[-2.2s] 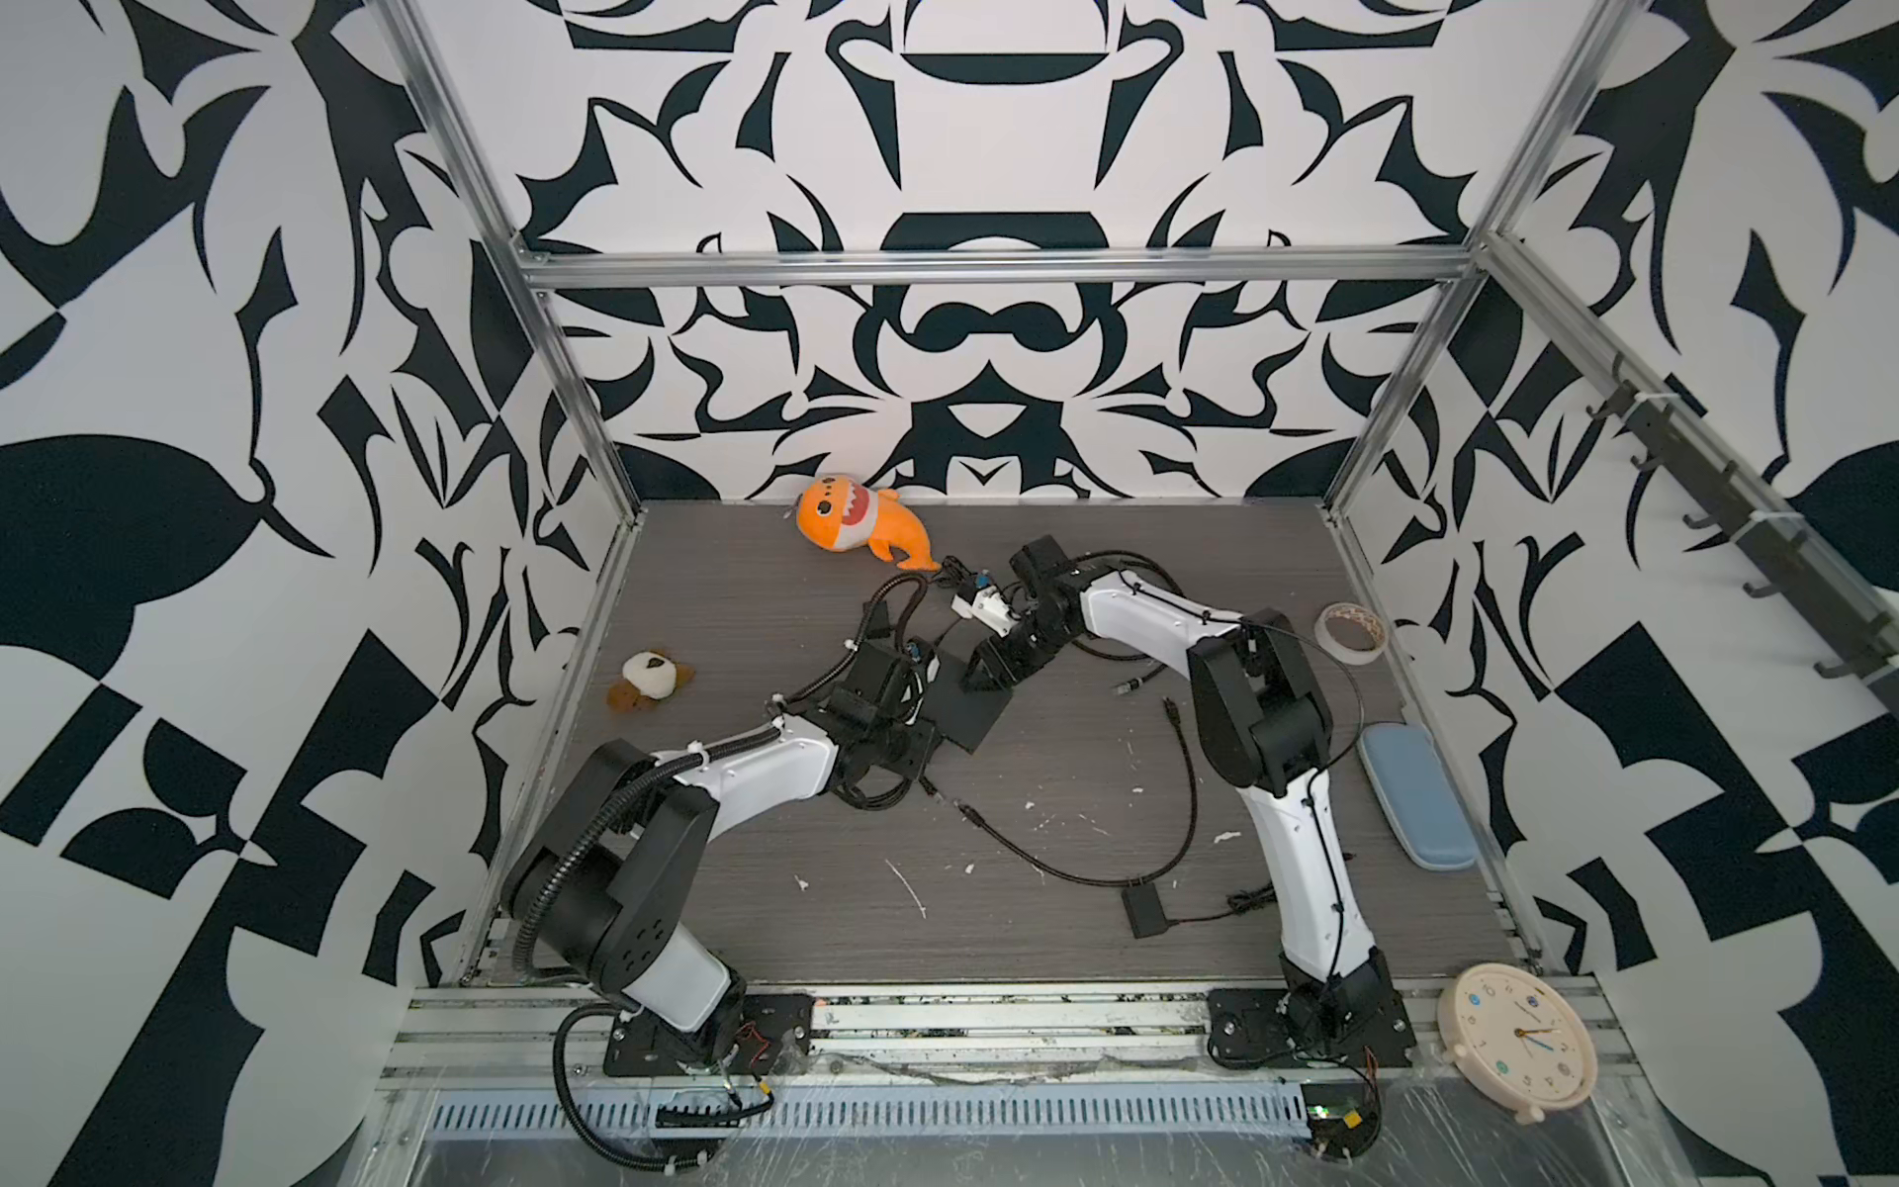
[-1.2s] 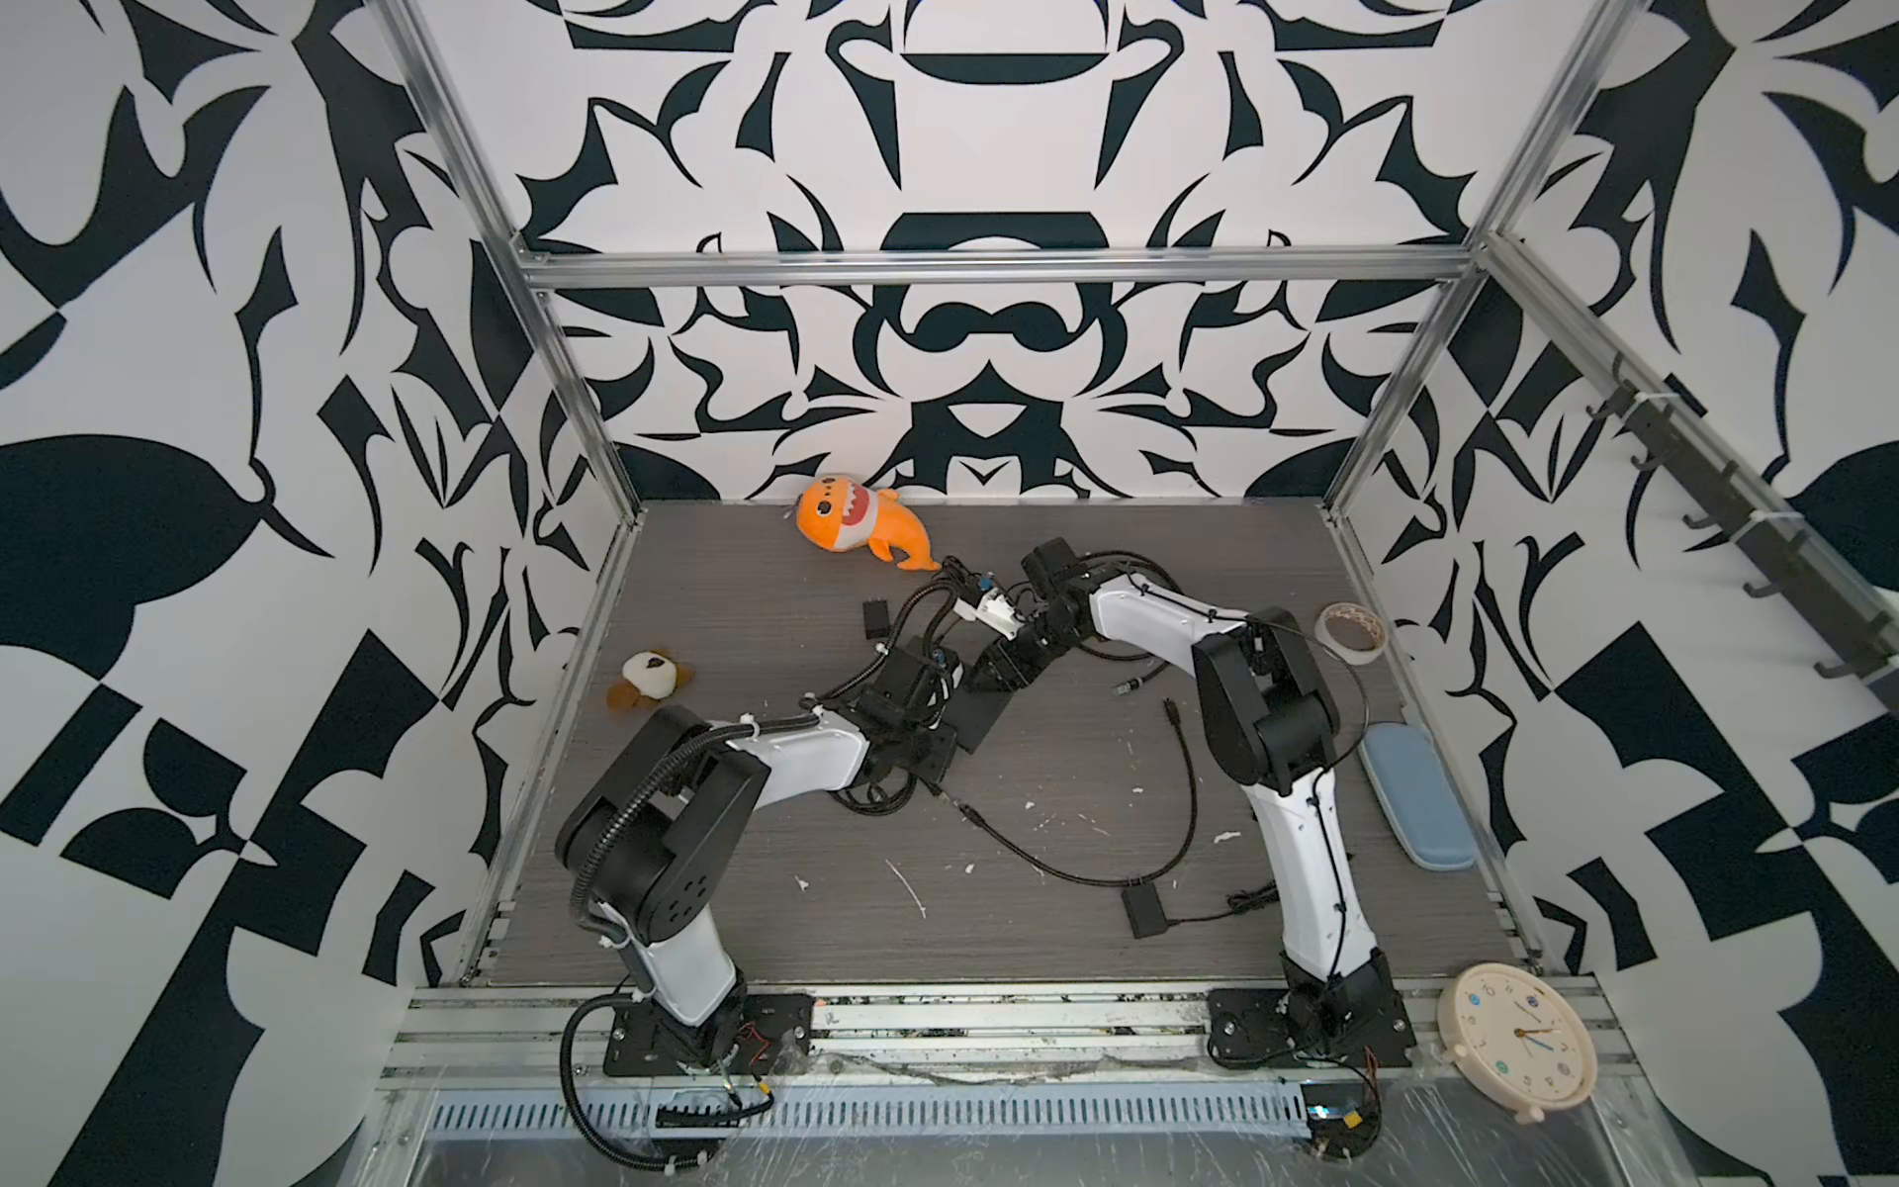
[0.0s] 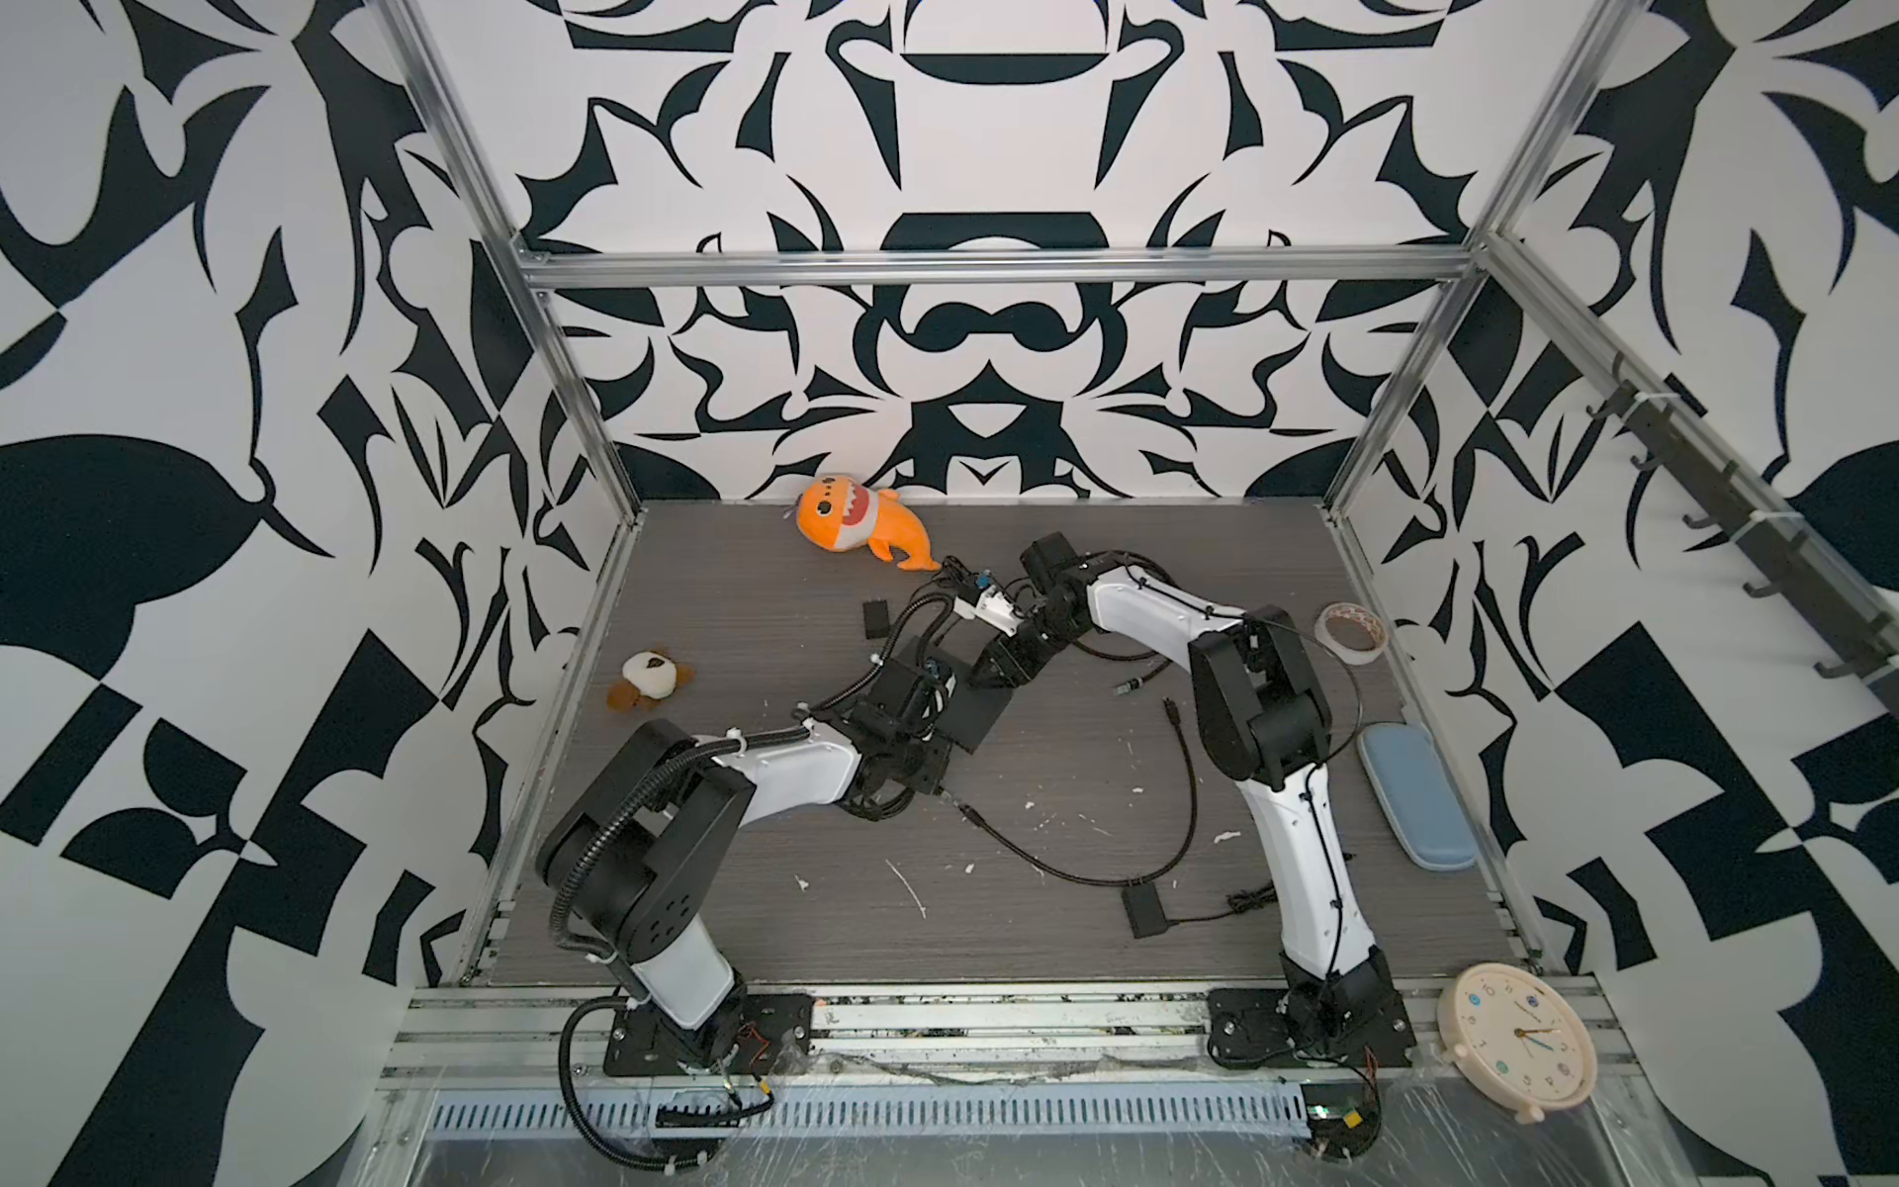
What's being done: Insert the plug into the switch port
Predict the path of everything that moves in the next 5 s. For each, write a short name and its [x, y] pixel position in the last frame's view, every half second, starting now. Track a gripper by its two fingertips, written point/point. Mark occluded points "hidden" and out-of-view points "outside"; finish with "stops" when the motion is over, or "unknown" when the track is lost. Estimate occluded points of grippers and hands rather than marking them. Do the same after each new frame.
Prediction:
short black ethernet cable: [1122, 831] [1122, 831] [1122, 831] [1122, 831] [1122, 831] [1122, 831] [1122, 831] [1124, 830] [1125, 801] [1100, 746] [1083, 737]
robot's left gripper: [930, 753]/[935, 756] [929, 750]/[934, 753] [924, 741]/[934, 745] [907, 700]/[938, 710] [952, 693]/[985, 704] [930, 701]/[967, 710] [841, 694]/[884, 687] [822, 710]/[865, 699] [853, 714]/[882, 709] [939, 686]/[964, 683] [969, 670]/[989, 667]
robot's right gripper: [971, 698]/[980, 689] [971, 700]/[978, 690] [981, 667]/[996, 662] [1066, 629]/[1091, 627] [1162, 697]/[1192, 698] [1158, 701]/[1188, 702] [994, 782]/[1016, 767] [968, 823]/[983, 806] [985, 765]/[987, 762] [975, 644]/[977, 643] [971, 623]/[973, 622]

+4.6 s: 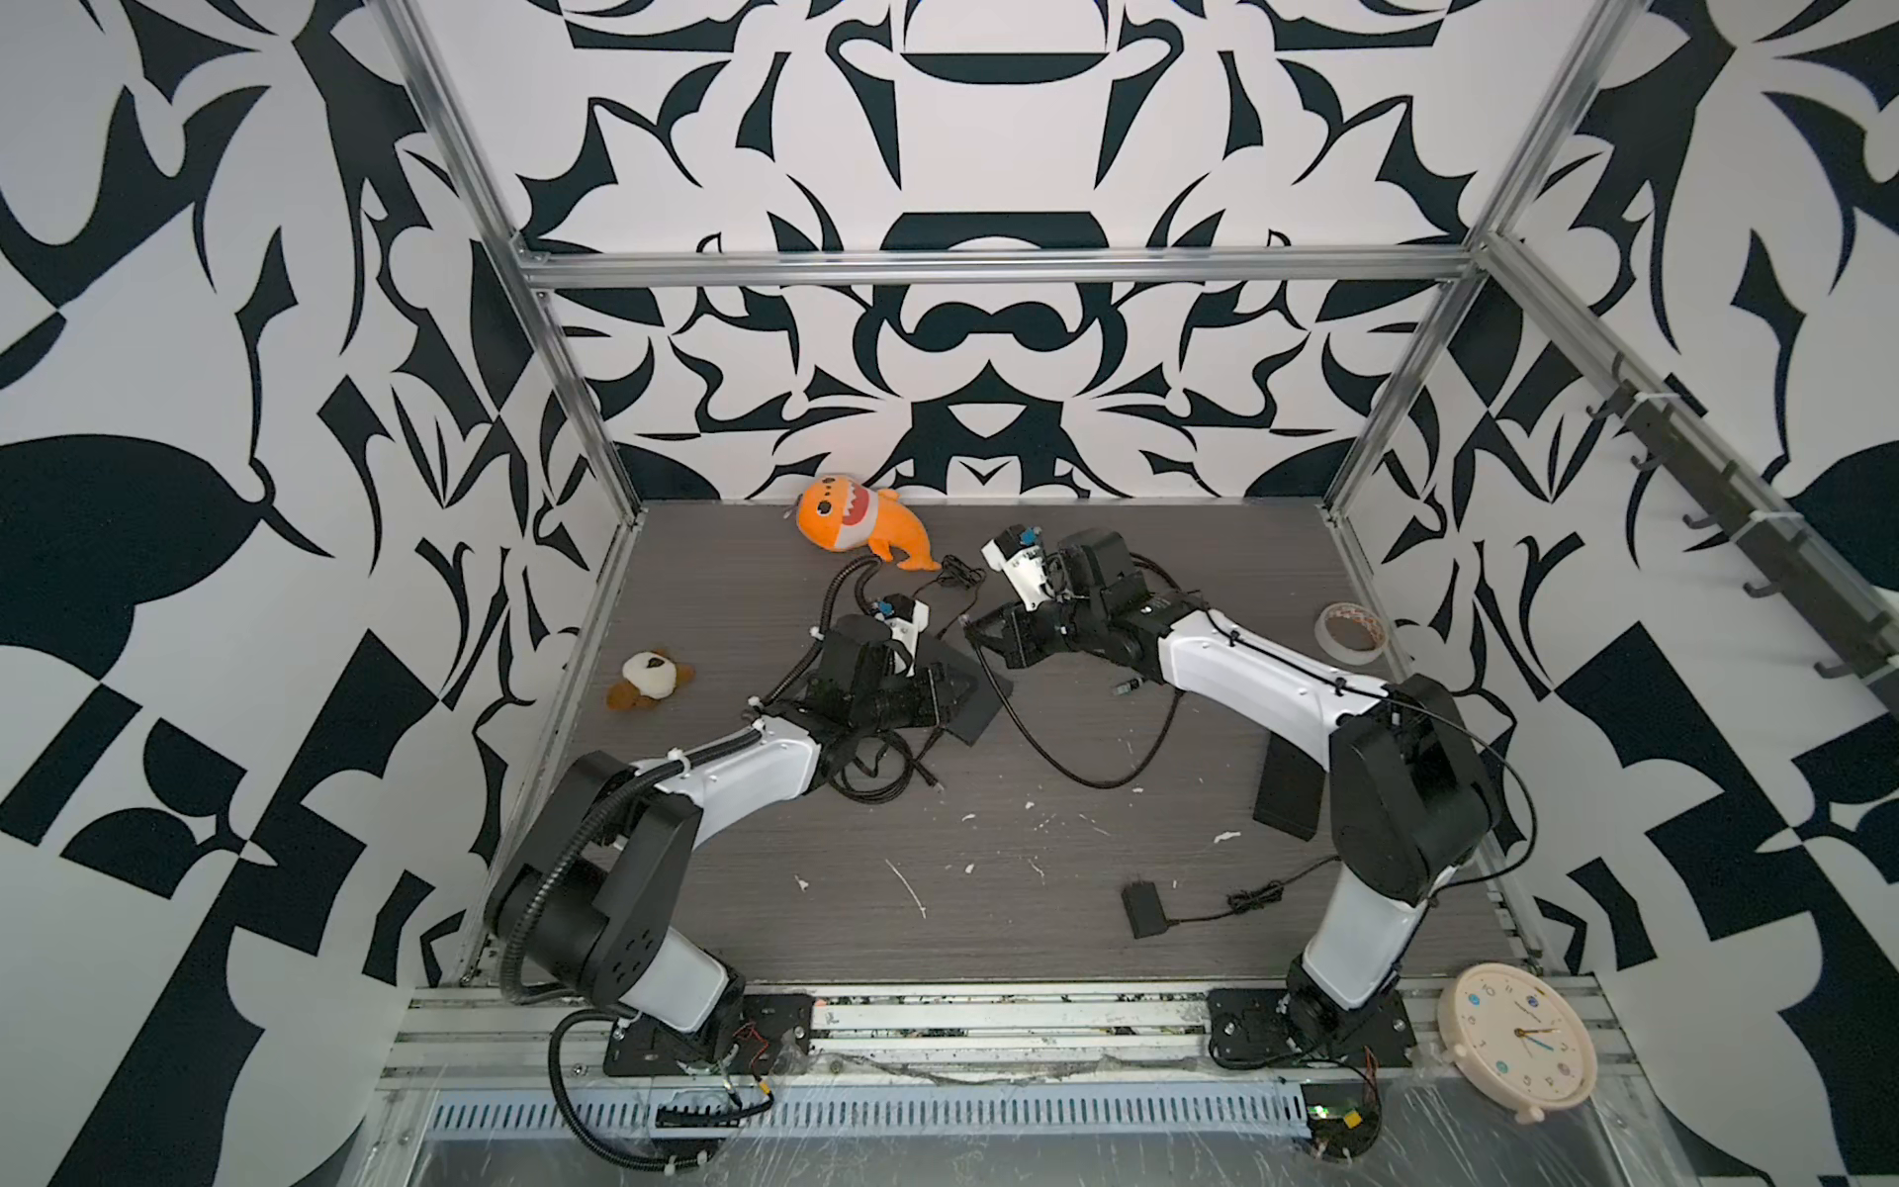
short black ethernet cable: [1089, 739] [1082, 737] [1080, 738] [1082, 739] [1076, 745] [1072, 754] [1071, 757] [1069, 758] [1070, 771] [1069, 789] [1063, 797]
robot's left gripper: [950, 684]/[974, 682] [969, 671]/[989, 669] [982, 663]/[1000, 661] [1002, 653]/[1004, 653] [1011, 670]/[1014, 672] [1012, 685]/[1015, 687] [1008, 686]/[1011, 688] [1008, 687]/[1011, 689] [1000, 683]/[1014, 692] [997, 702]/[1012, 711] [1000, 682]/[1009, 687]
robot's right gripper: [973, 635]/[974, 634] [974, 621]/[976, 621] [978, 633]/[979, 633] [1004, 621]/[1011, 622] [1041, 607]/[1055, 612] [1019, 628]/[1032, 634] [1022, 640]/[1028, 643] [1018, 647]/[1027, 650] stops

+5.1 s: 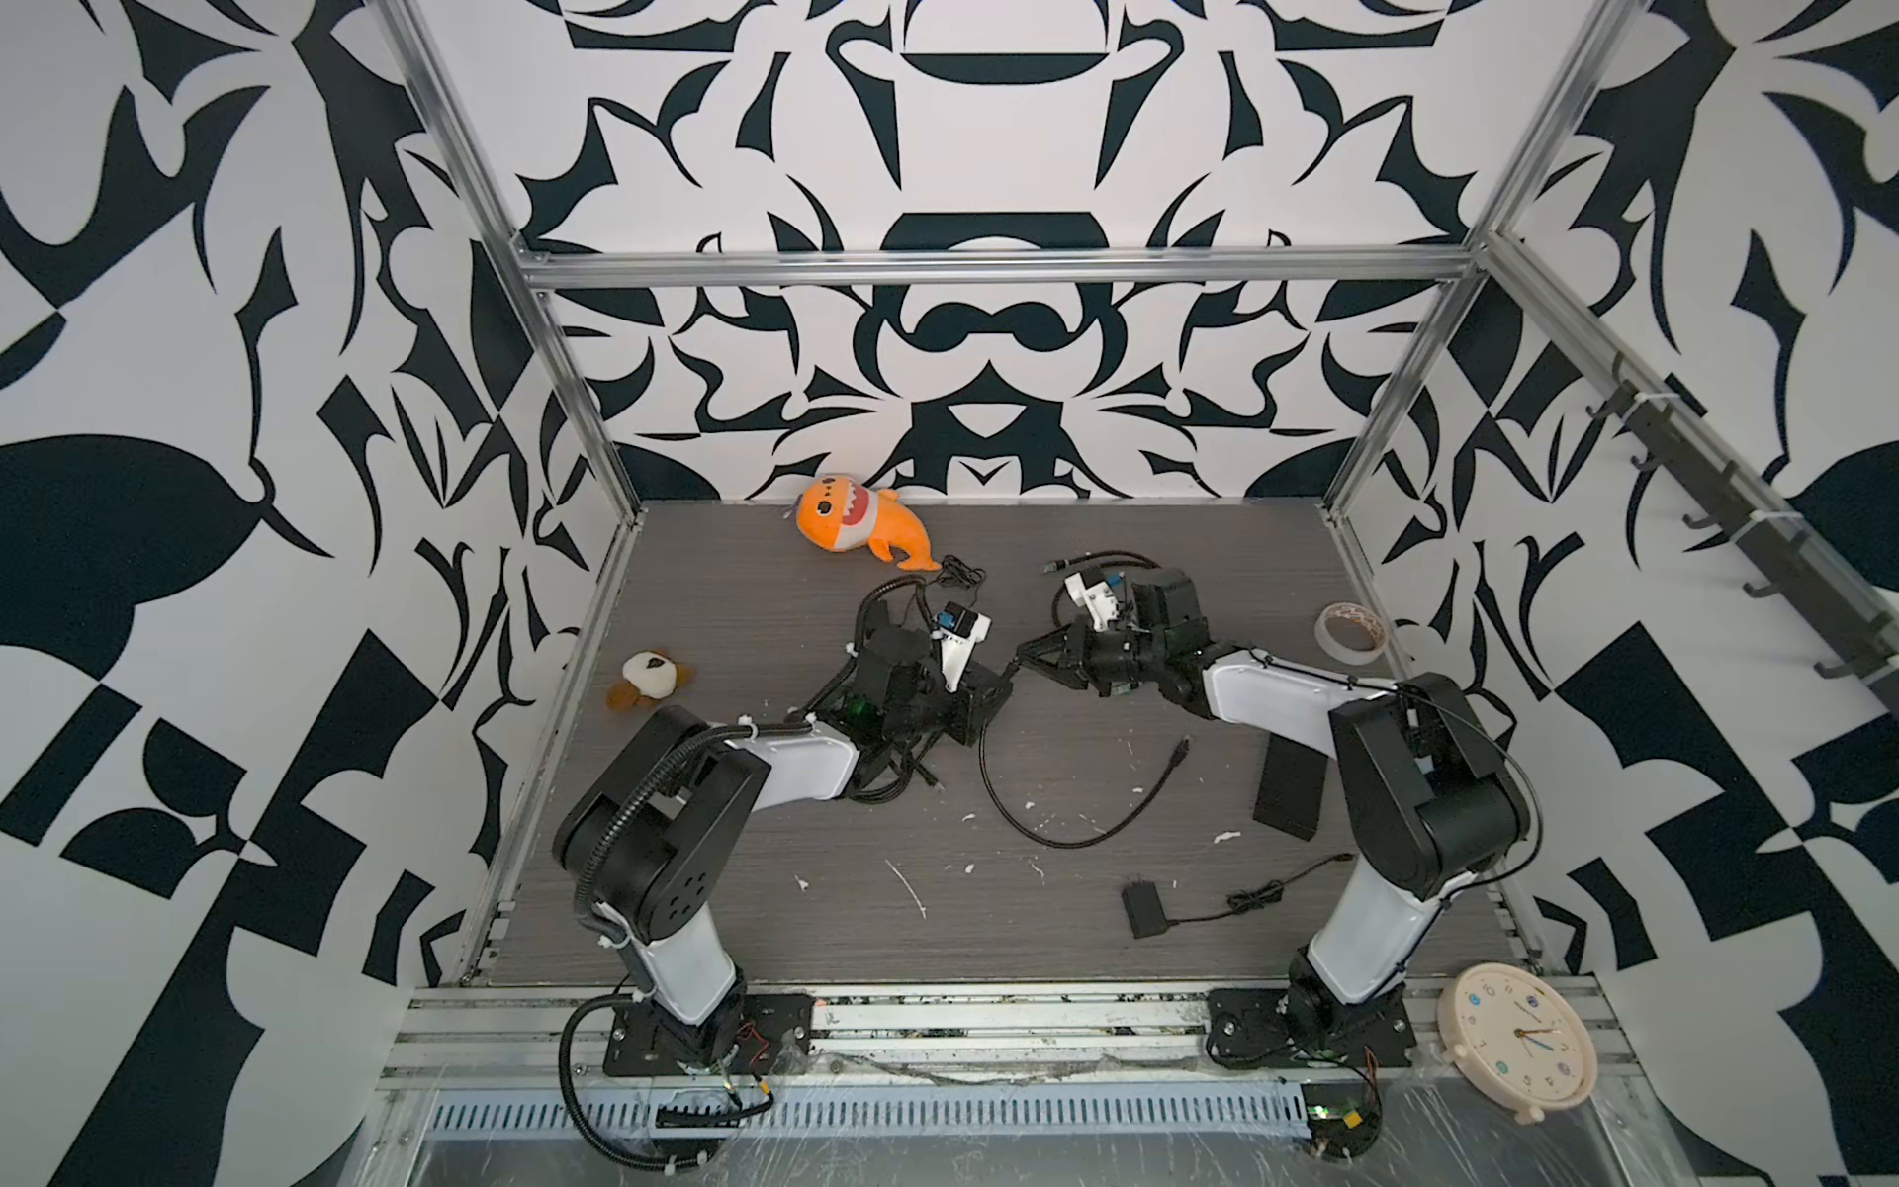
short black ethernet cable: [1062, 798] [1062, 799] [1062, 801] [1047, 807] [1012, 822] [956, 833] [923, 838] [911, 834] [913, 834] [922, 844] [932, 854]
robot's left gripper: [1002, 682]/[1010, 687] [1006, 688]/[1013, 693] [1007, 684]/[1017, 689] [1007, 685]/[1012, 688] [950, 685]/[956, 688] [884, 702]/[892, 704] [870, 720]/[877, 723] [864, 706]/[870, 709] [877, 701]/[883, 705] [893, 688]/[900, 691] [891, 715]/[898, 716]
robot's right gripper: [1019, 658]/[1020, 658] [1019, 663]/[1019, 663] [1019, 666]/[1020, 666] [1018, 668]/[1022, 671] [1024, 645]/[1038, 649] [989, 638]/[1011, 636] [967, 638]/[991, 632] [949, 650]/[971, 641] [944, 653]/[964, 645] [955, 658]/[972, 649] [962, 651]/[980, 643]

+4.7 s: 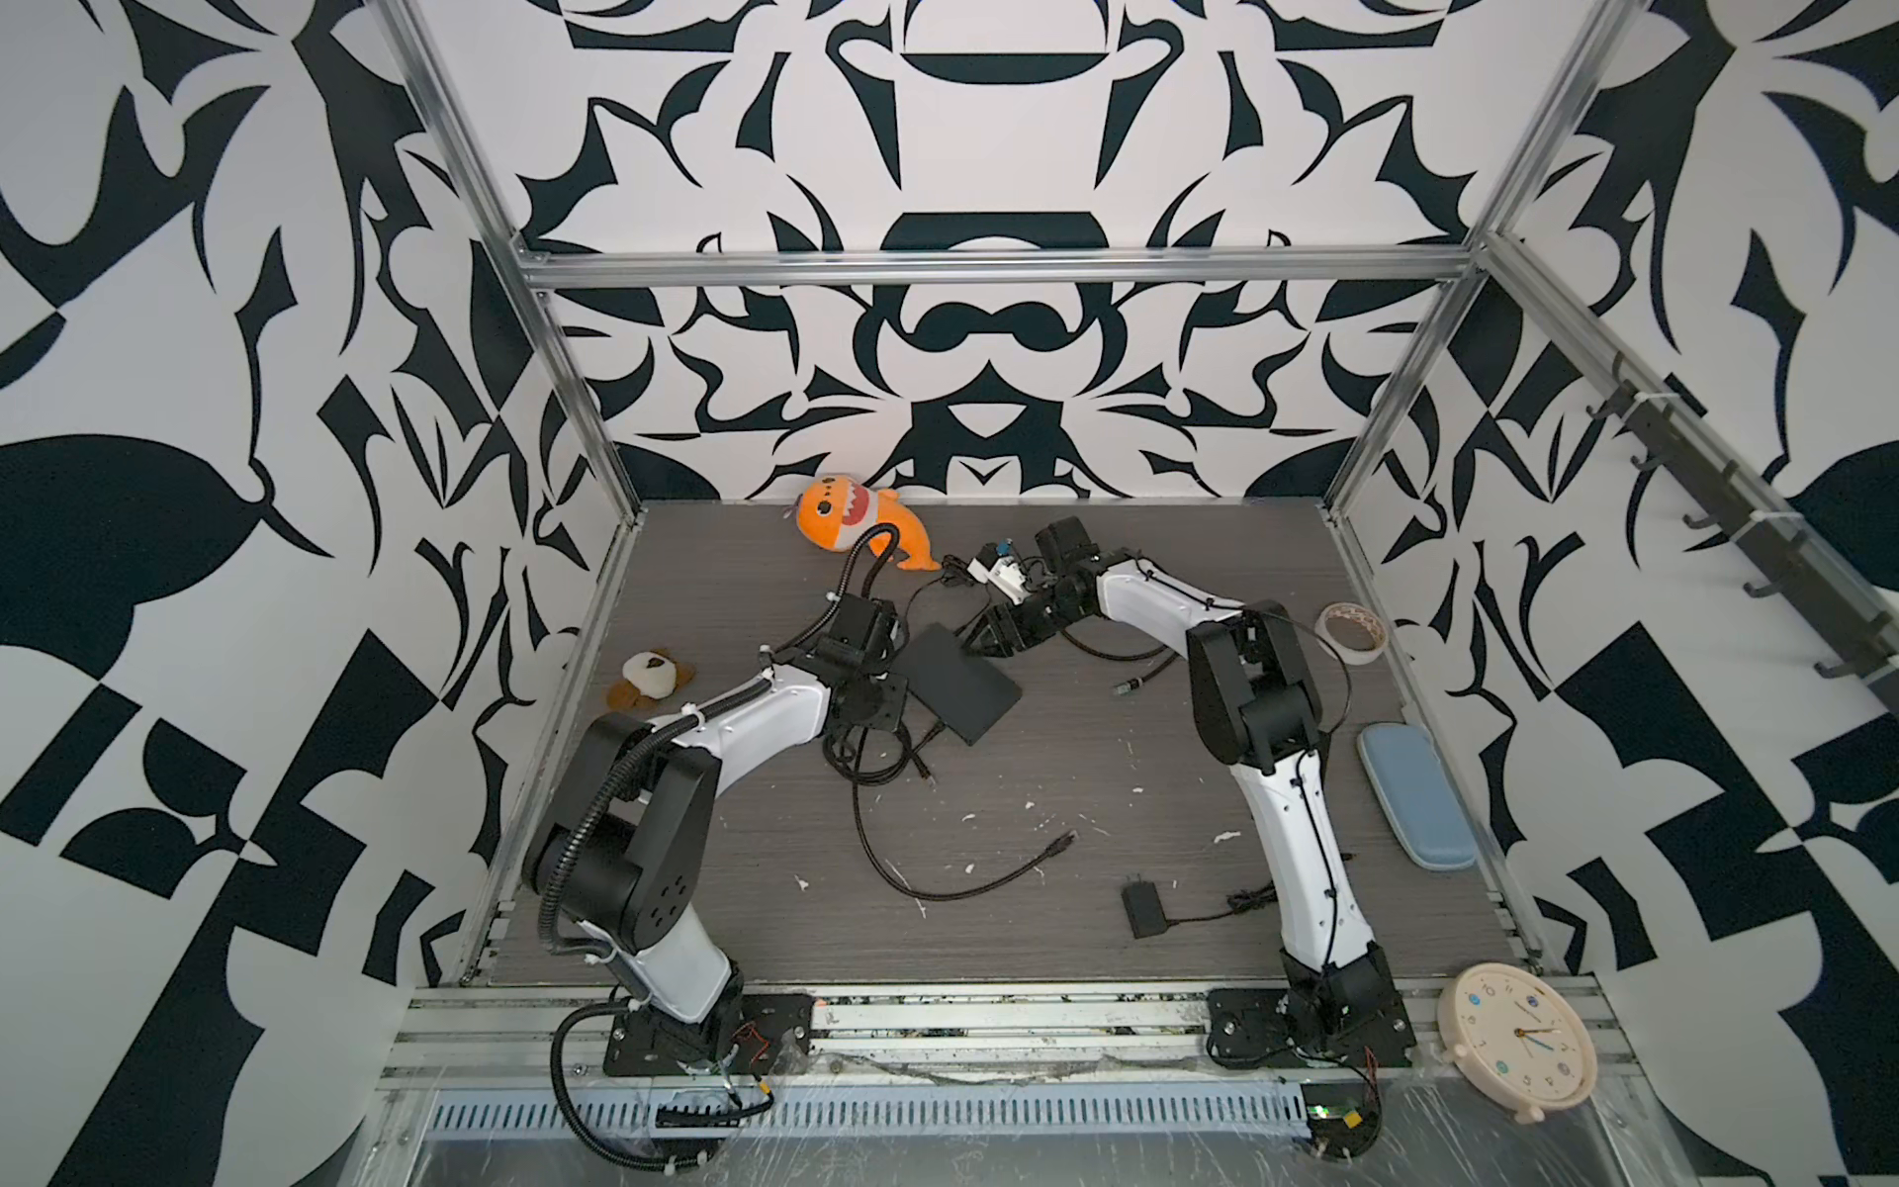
large dark grey network switch: [958, 683] [962, 681] [967, 680] [974, 680] [982, 680] [989, 679] stops
short black ethernet cable: [926, 849] [937, 857] [947, 865] [953, 871] stops
small coiled black cable: [872, 748] [876, 748] [881, 748] [893, 751] [908, 754] [921, 756] [924, 751] stops
robot's left gripper: [877, 699]/[885, 701] [896, 712]/[904, 713] [910, 715]/[917, 717] [923, 722]/[930, 724] [942, 727]/[949, 731] [936, 722]/[942, 725] [939, 718]/[945, 722] stops
robot's right gripper: [962, 652]/[980, 644] [957, 654]/[976, 646] [951, 655]/[968, 646] [949, 653]/[967, 644] [953, 655]/[970, 646] [959, 654]/[976, 646] [966, 656]/[981, 646] [973, 656]/[986, 645] [975, 657]/[983, 645] [980, 655]/[997, 645] [997, 671]/[1007, 659]

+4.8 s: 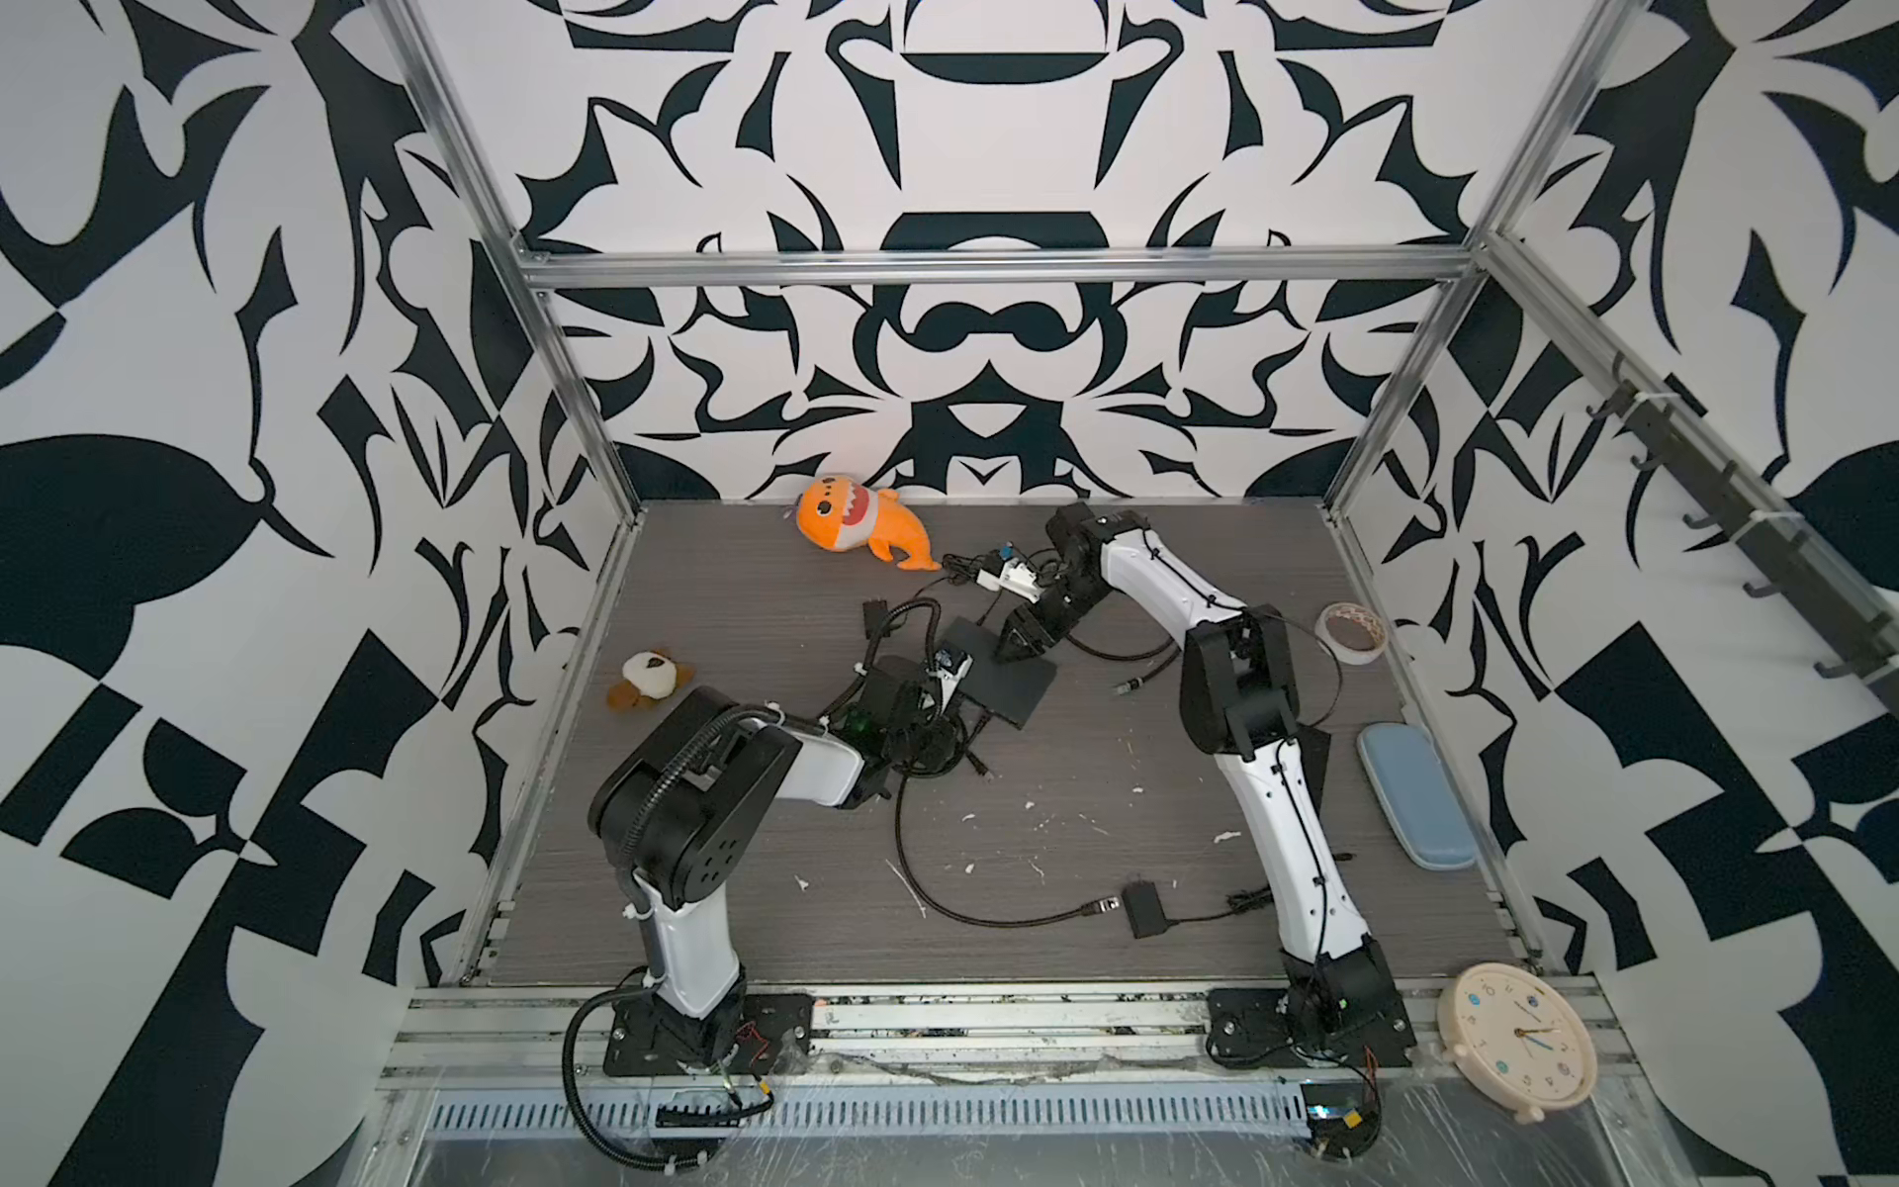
robot's left gripper: [946, 707]/[952, 711] [953, 708]/[958, 713] [958, 701]/[964, 705] [959, 700]/[965, 704] [958, 700]/[964, 703] [960, 695]/[966, 697] [952, 686]/[965, 690] [916, 675]/[941, 682] [900, 701]/[925, 707] [916, 703]/[921, 705] [918, 702]/[923, 704]
robot's right gripper: [992, 665]/[1006, 655] [997, 673]/[1006, 659] [999, 670]/[1006, 654] [1000, 670]/[1006, 653] [1000, 671]/[1005, 653] [997, 664]/[1001, 645] [974, 655]/[979, 636] [950, 645]/[967, 632] [946, 646]/[964, 634] [950, 653]/[964, 640] [956, 662]/[962, 644]

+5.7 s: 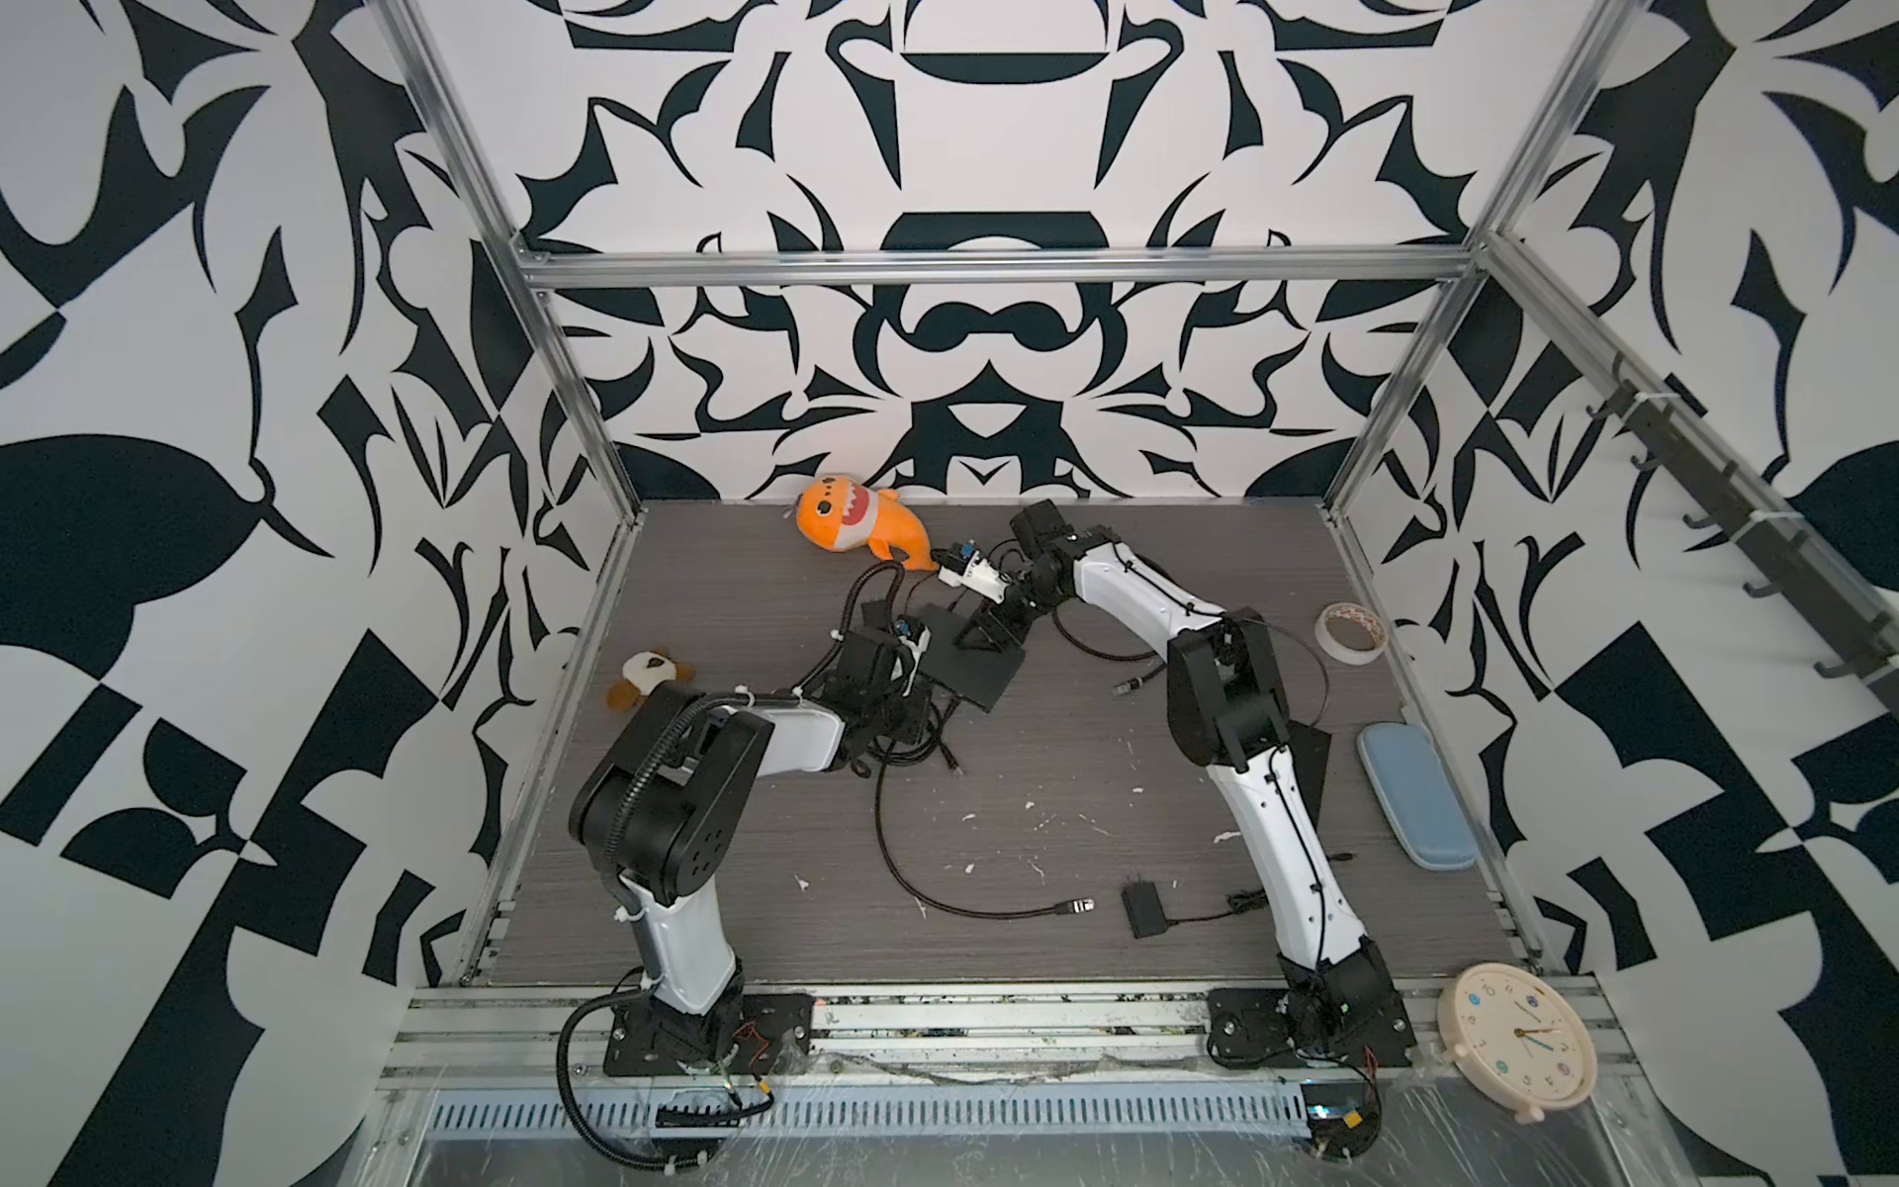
large dark grey network switch: [967, 656] [954, 653] [941, 650] [828, 700] stops
short black ethernet cable: [944, 869] [896, 849] [849, 828] hidden hidden hidden hidden hidden hidden hidden hidden
small coiled black cable: [905, 733] [875, 715] [846, 697] [730, 703] stops
slim black network switch: [1291, 777] [1291, 777] [1291, 777] [1291, 777] [1291, 777] [1291, 777] [1291, 777] [1291, 777] [1291, 777] [1276, 769] [1172, 745]
robot's left gripper: [915, 697]/[920, 699] [866, 659]/[893, 662] [847, 637]/[886, 630] [822, 637]/[860, 621] [841, 643]/[877, 631] [970, 678]/[1009, 680] [975, 691]/[1013, 691] [983, 694]/[1022, 696] [969, 699]/[1010, 700] [1014, 676]/[1055, 680] [1018, 676]/[1059, 680]
robot's right gripper: [958, 655]/[966, 637] [968, 641]/[989, 636] [956, 660]/[977, 658] [852, 712]/[875, 712] [992, 632]/[1018, 634] [1181, 666]/[1230, 677] [1278, 723]/[1351, 765] [1292, 730]/[1364, 774] [1284, 745]/[1354, 789] [1250, 741]/[1300, 777] [1148, 722]/[1198, 744]

